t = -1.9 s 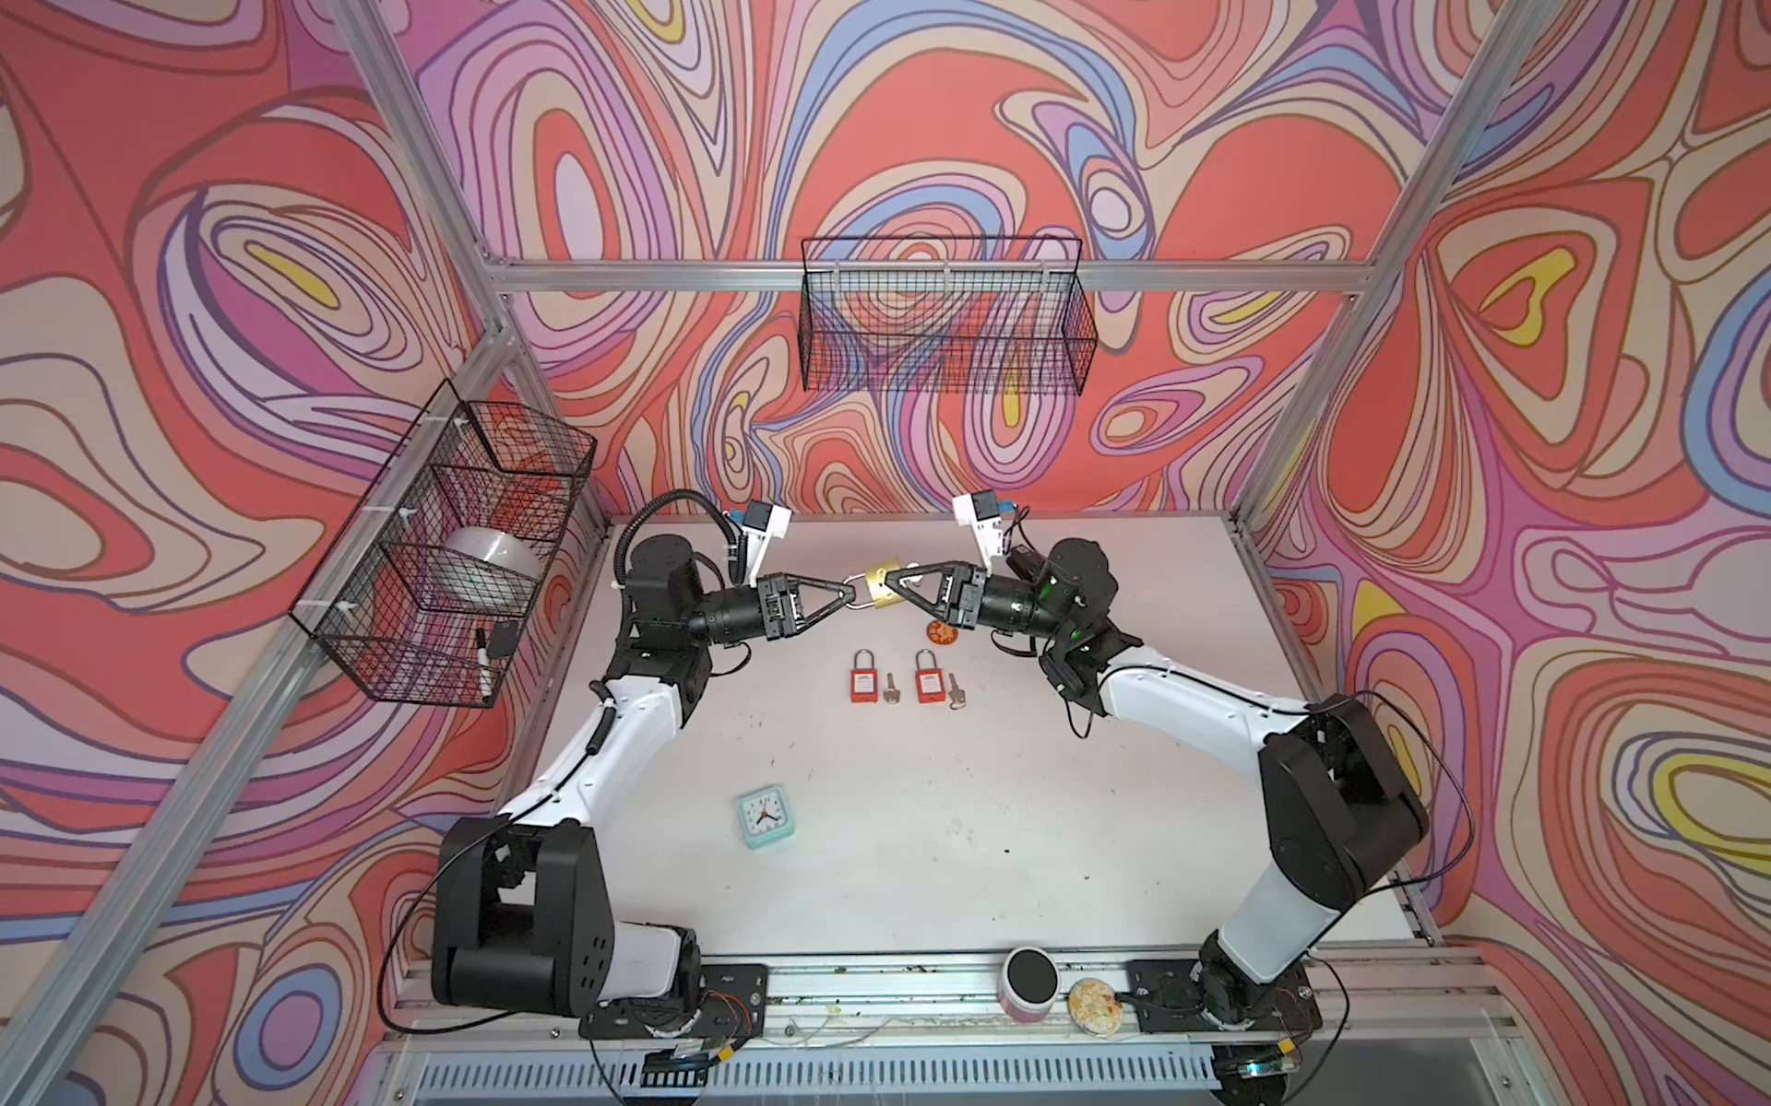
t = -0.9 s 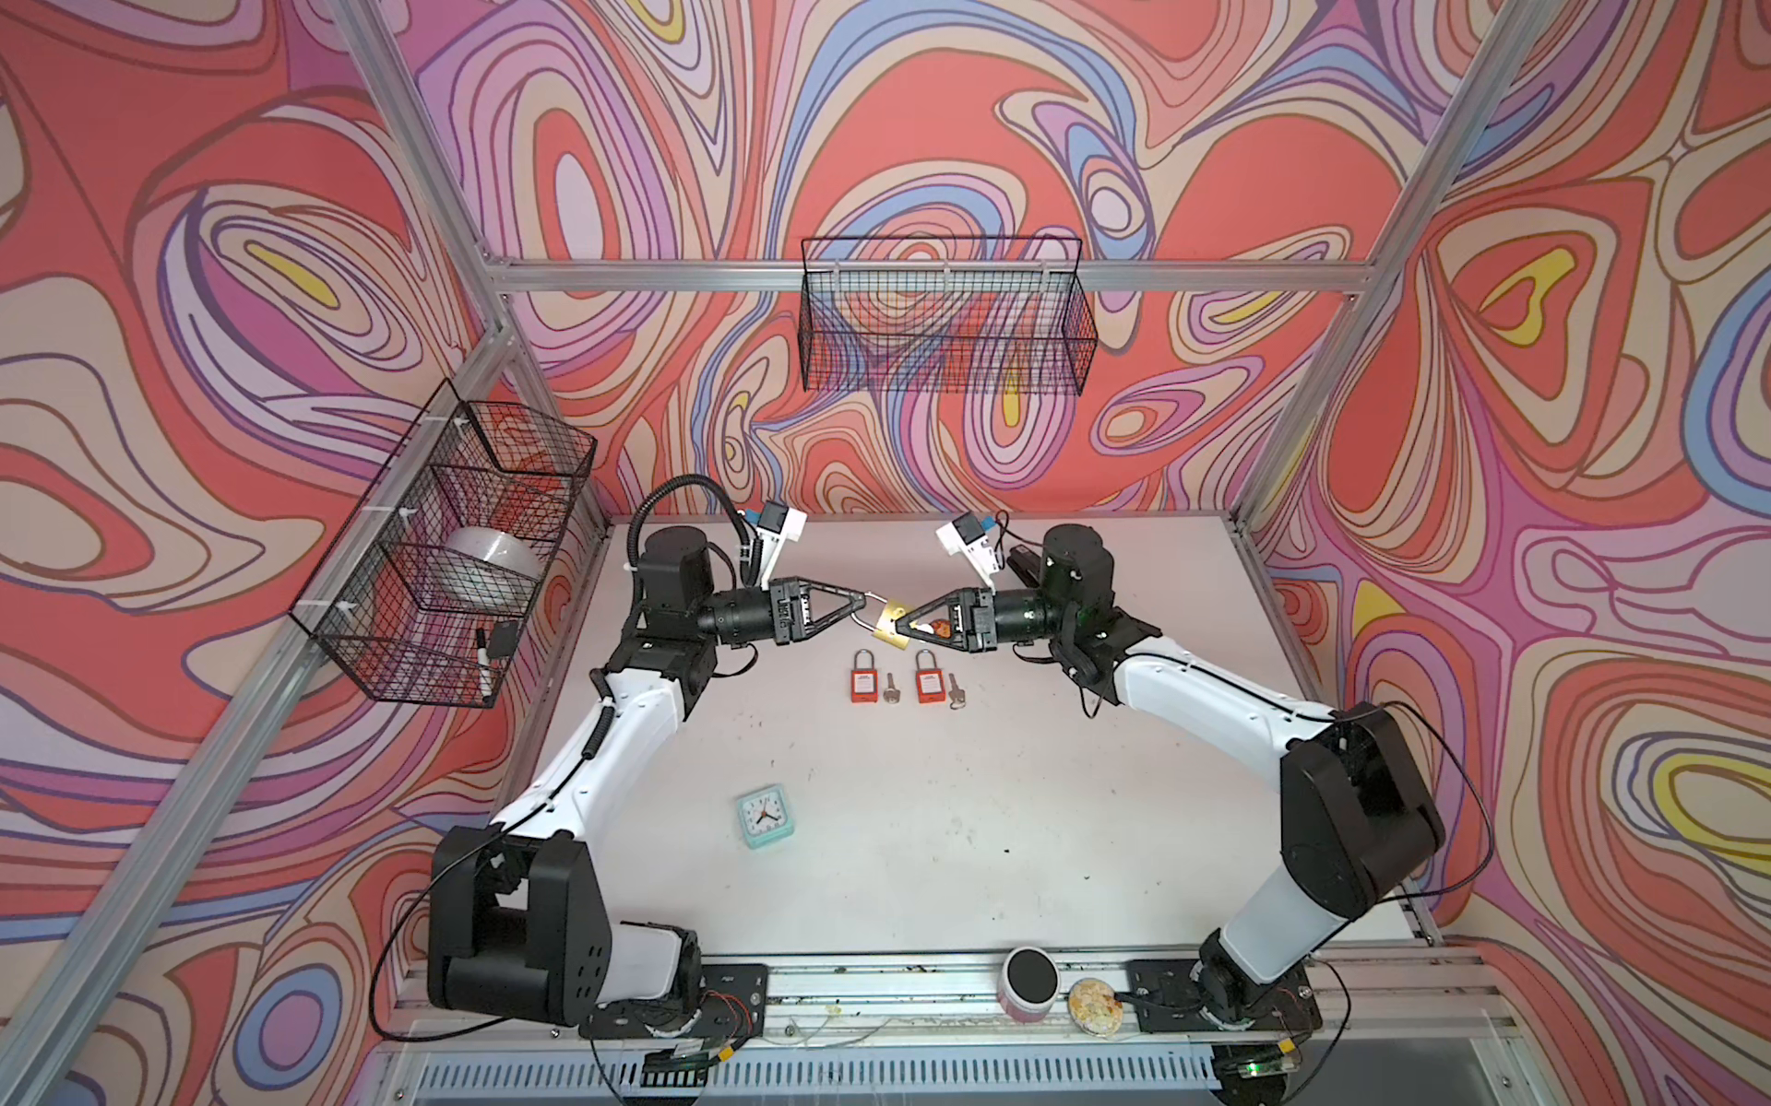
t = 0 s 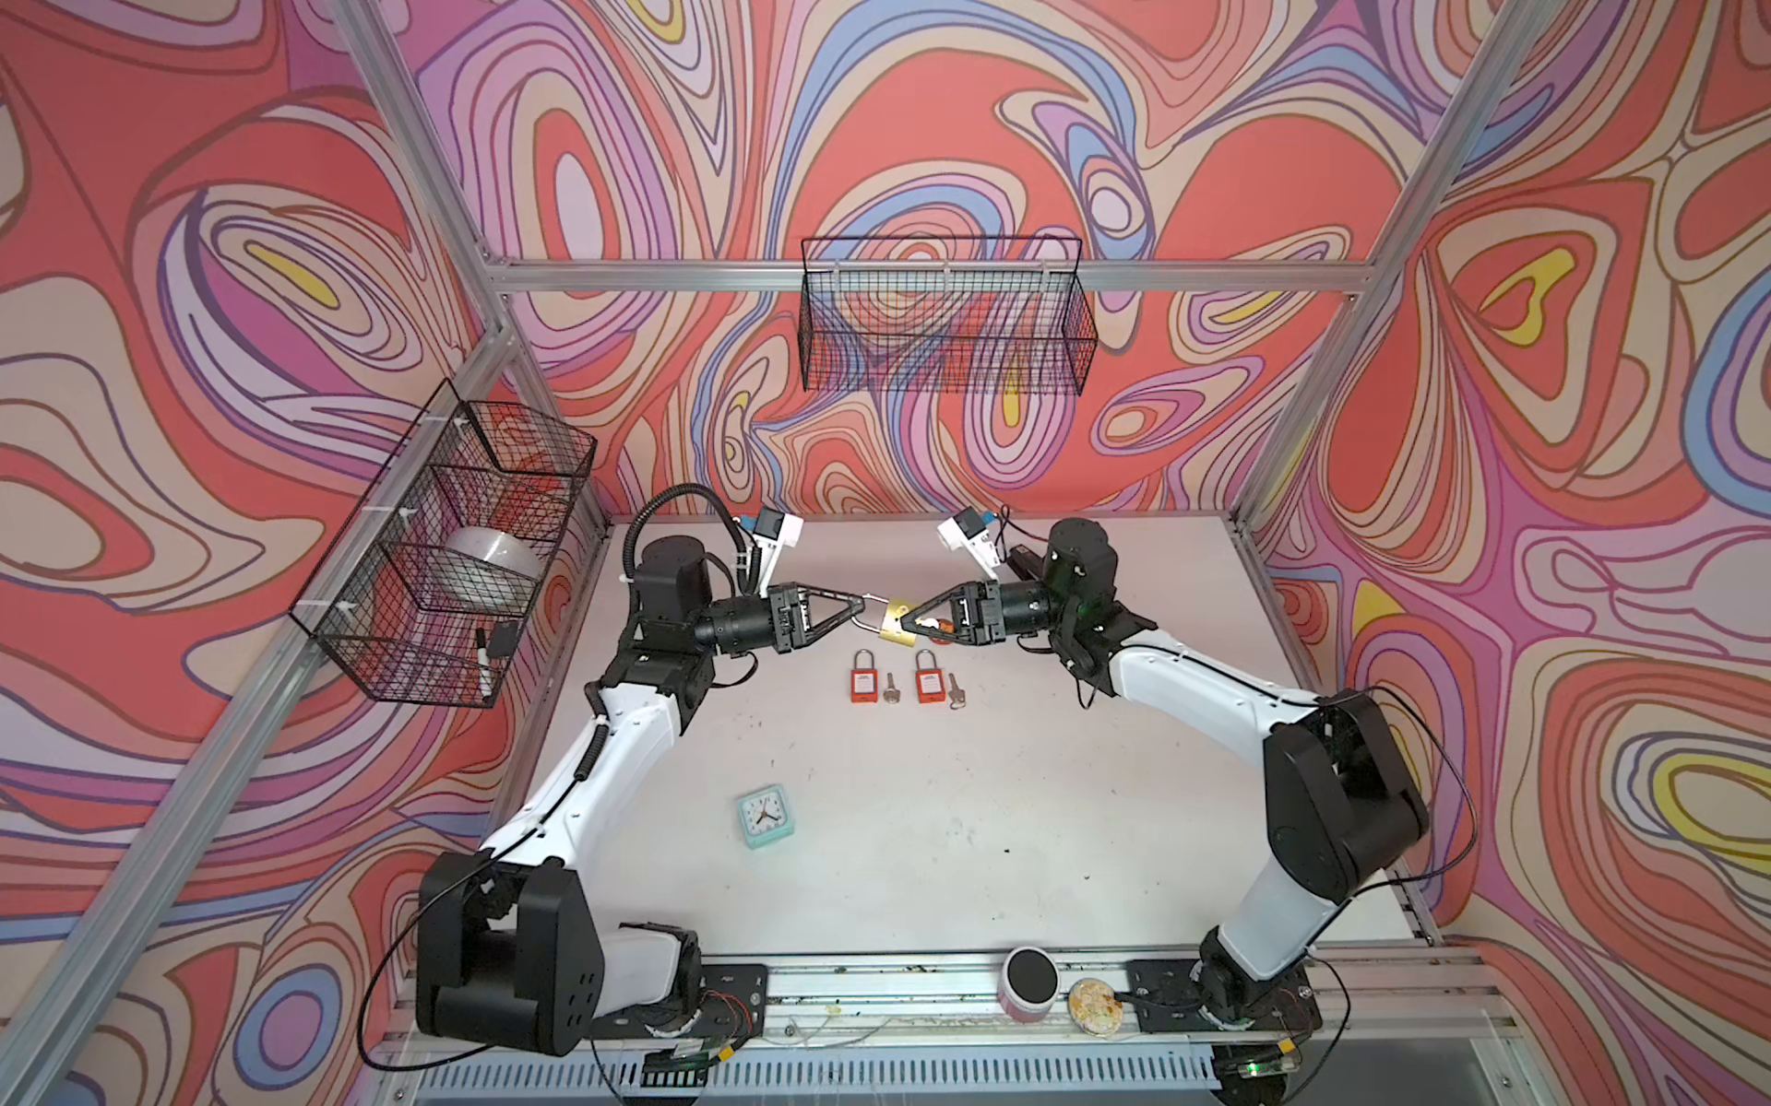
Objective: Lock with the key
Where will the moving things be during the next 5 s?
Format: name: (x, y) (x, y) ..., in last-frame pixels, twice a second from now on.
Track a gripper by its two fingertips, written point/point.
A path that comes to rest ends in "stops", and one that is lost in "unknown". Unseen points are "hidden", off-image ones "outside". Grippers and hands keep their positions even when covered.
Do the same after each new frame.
brass padlock: (891, 622) (892, 616) (893, 605) (892, 596) (890, 595) (882, 612) (878, 616) (882, 611) (884, 614) (914, 640) (941, 672)
small metal key: (921, 630) (922, 625) (924, 616) (923, 609) (920, 609) (912, 624) (908, 630) (913, 625) (921, 623) (980, 633) (1034, 646)
robot's left gripper: (862, 605)/(863, 606) (860, 609)/(861, 609) (865, 604)/(866, 604) (858, 586)/(859, 585) (857, 599)/(861, 599) (863, 597)/(866, 597) (866, 596)/(867, 596) (866, 592)/(866, 592) (864, 591)/(865, 591) (862, 594)/(862, 594) (946, 664)/(948, 665)
robot's right gripper: (901, 622)/(900, 622) (900, 619)/(899, 619) (903, 612)/(902, 612) (892, 607)/(892, 607) (904, 602)/(904, 602) (891, 619)/(890, 619) (892, 619)/(891, 618) (909, 615)/(909, 615) (915, 615)/(915, 615) (993, 611)/(993, 611) (1039, 643)/(1039, 643)

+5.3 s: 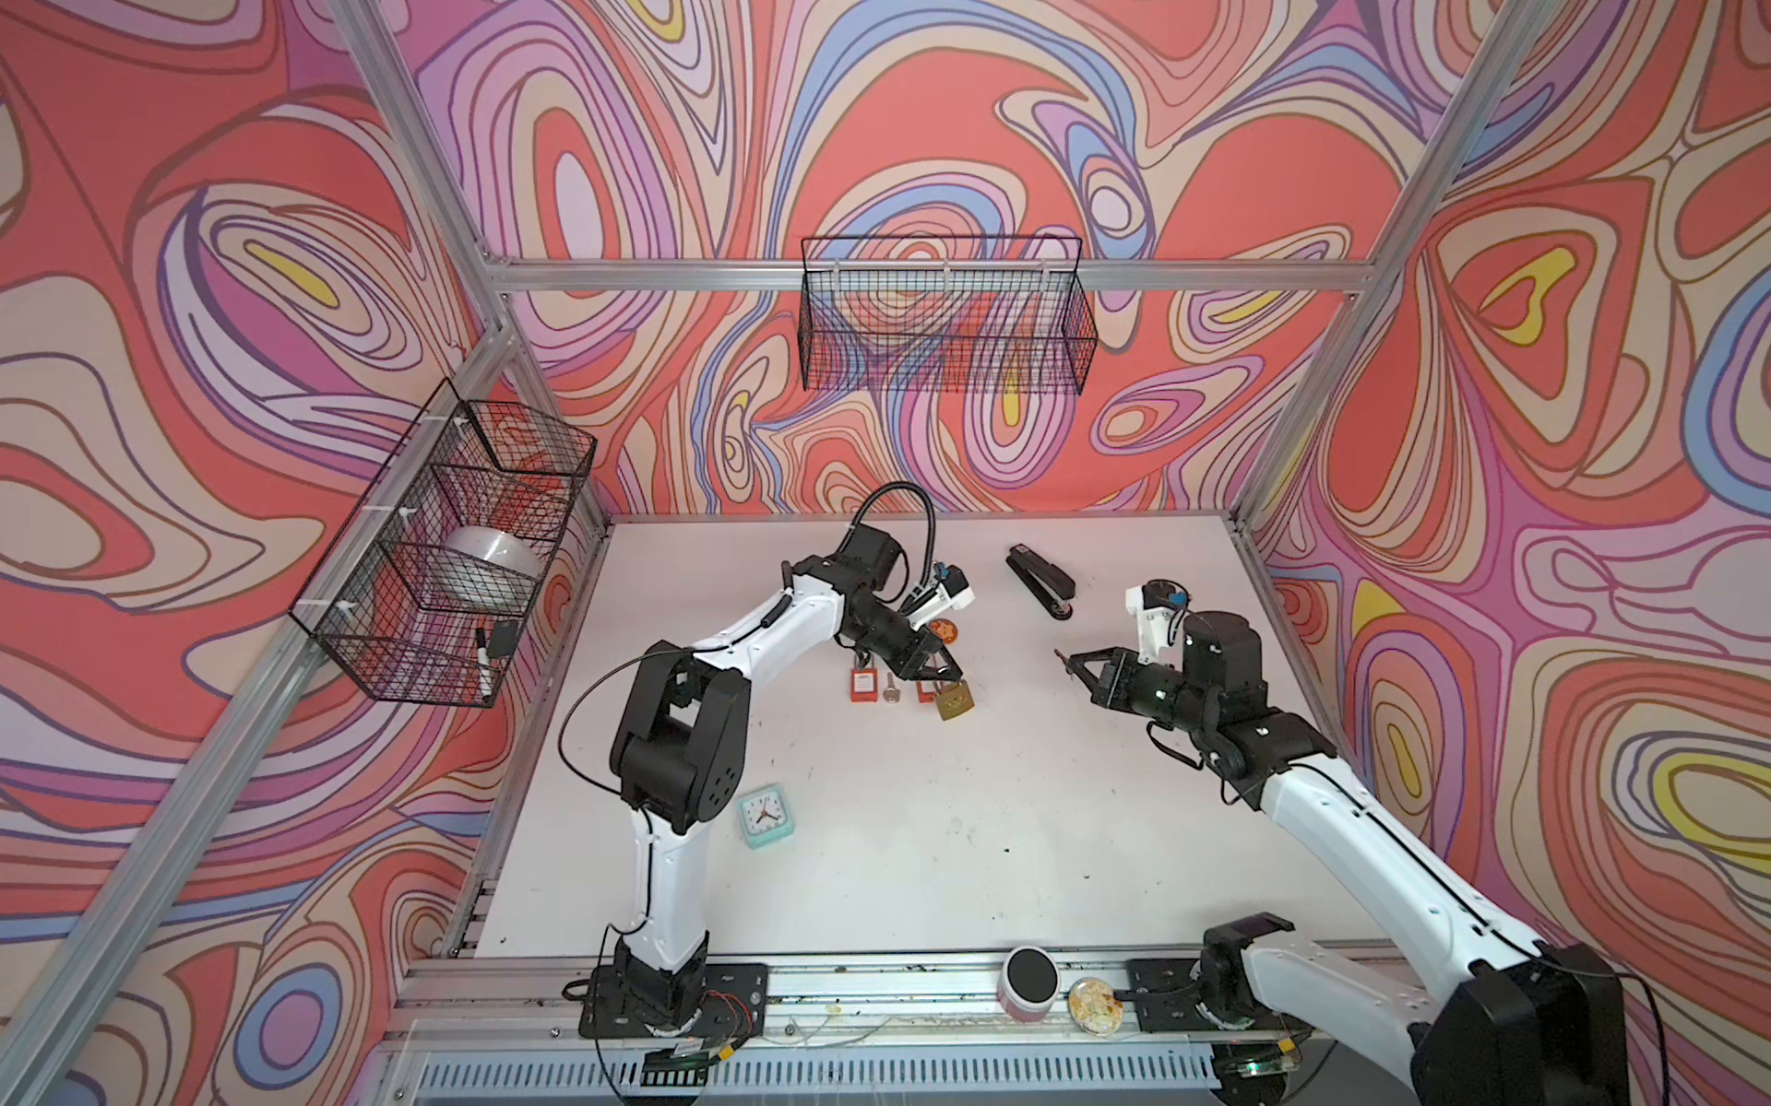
brass padlock: (952, 694) (983, 678) stops
small metal key: (1060, 655) (1080, 665) (1082, 675) (1083, 682) (1085, 688) (1085, 688) (1084, 688) (1082, 689) (1082, 691) (1074, 698) (1057, 701)
robot's left gripper: (958, 675)/(960, 676) (996, 664)/(996, 666) (997, 673)/(998, 675) (999, 665)/(1001, 669) (1000, 665)/(1002, 673) (997, 658)/(1001, 671) (994, 653)/(1000, 672) (993, 649)/(1002, 675) (990, 652)/(1000, 683) (993, 648)/(1004, 680) (982, 600)/(1003, 635)
robot's right gripper: (1072, 660)/(1072, 660) (1091, 673)/(1091, 673) (1093, 681)/(1093, 681) (1094, 687)/(1094, 687) (1096, 693)/(1096, 693) (1096, 694)/(1096, 694) (1096, 694)/(1096, 694) (1095, 695)/(1095, 695) (1094, 696)/(1094, 696) (1092, 697)/(1092, 697) (1063, 711)/(1063, 711)

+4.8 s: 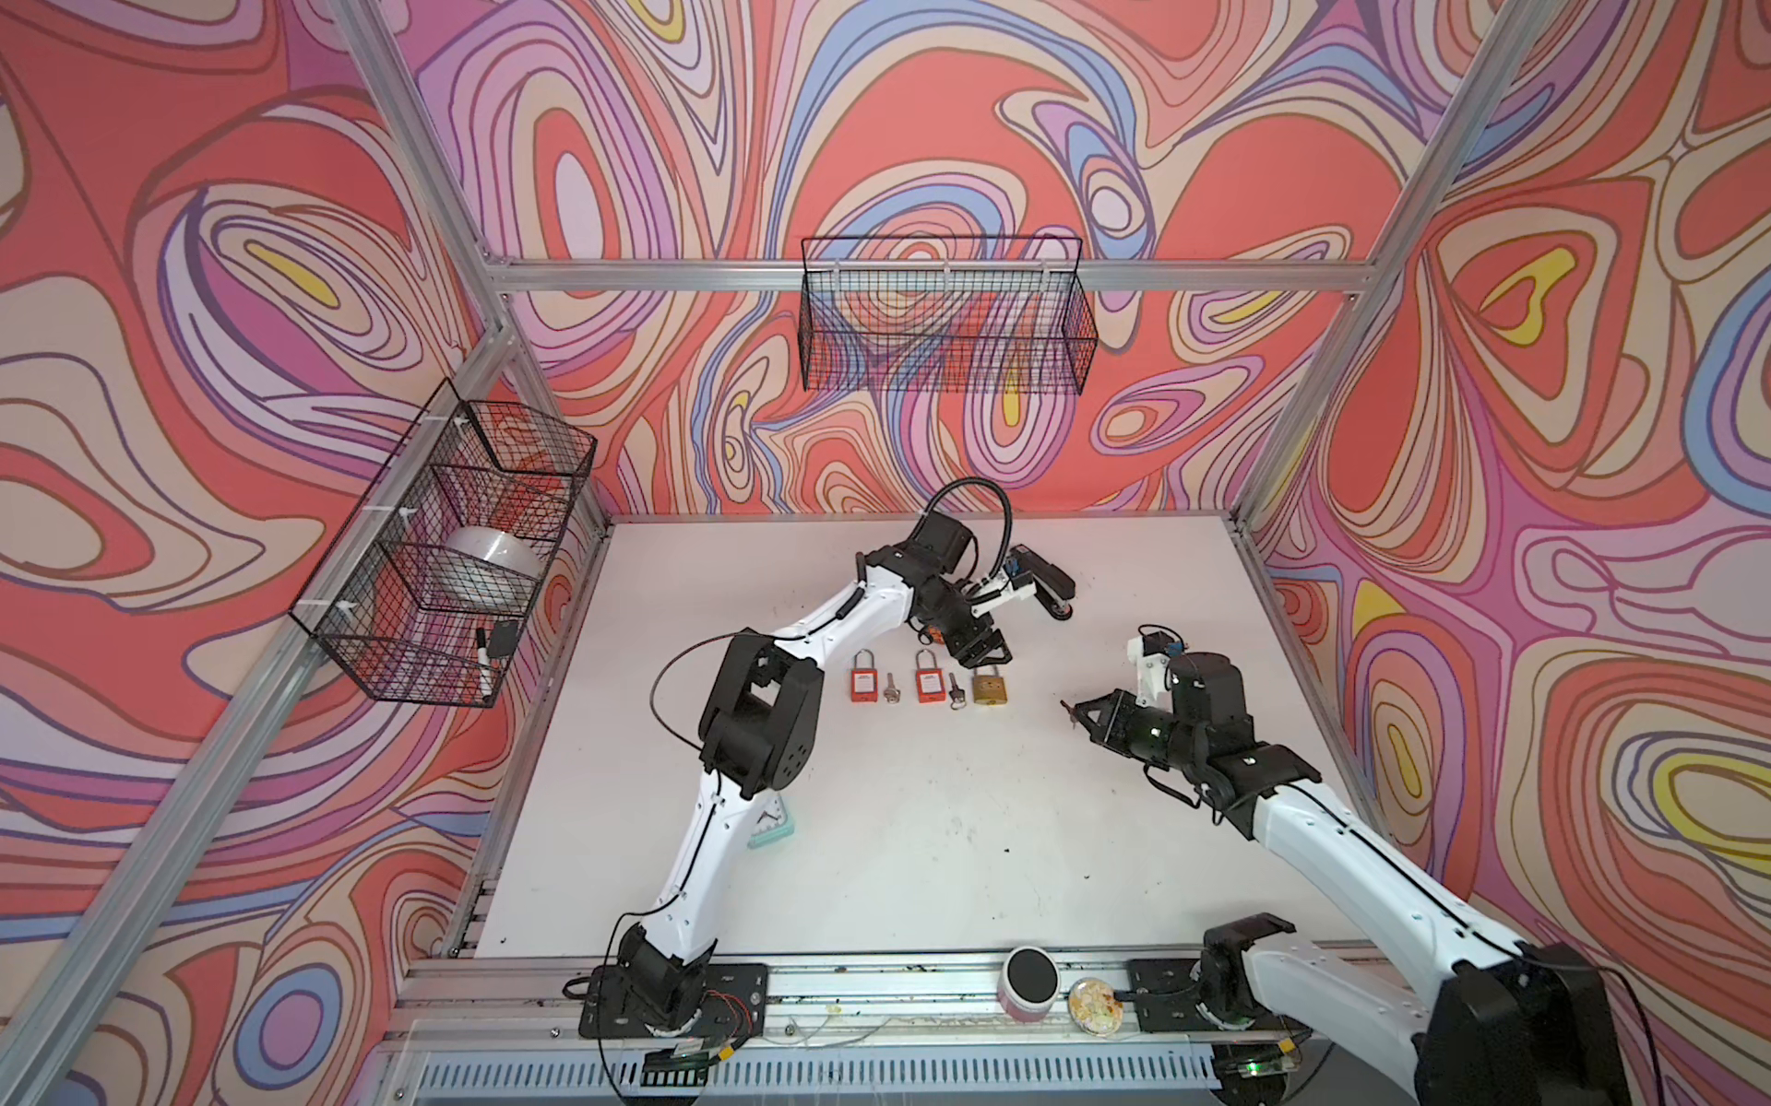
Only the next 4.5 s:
small metal key: (1065, 705) (1043, 694) (1032, 688) (1016, 688) stops
robot's left gripper: (991, 625)/(1009, 658) (954, 642)/(979, 674) (931, 679)/(959, 707) (930, 681)/(959, 708) (924, 670)/(957, 700) (768, 625)/(833, 634) (695, 650)/(768, 650) (679, 685)/(748, 686) (673, 662)/(740, 659) (673, 666)/(740, 661)
robot's right gripper: (1076, 709)/(1076, 709) (1051, 698)/(1051, 698) (1039, 694)/(1039, 694) (1023, 686)/(1023, 686) (1032, 644)/(1059, 672) (1090, 623)/(1154, 631) (1107, 654)/(1170, 656) (1119, 637)/(1181, 641) stops

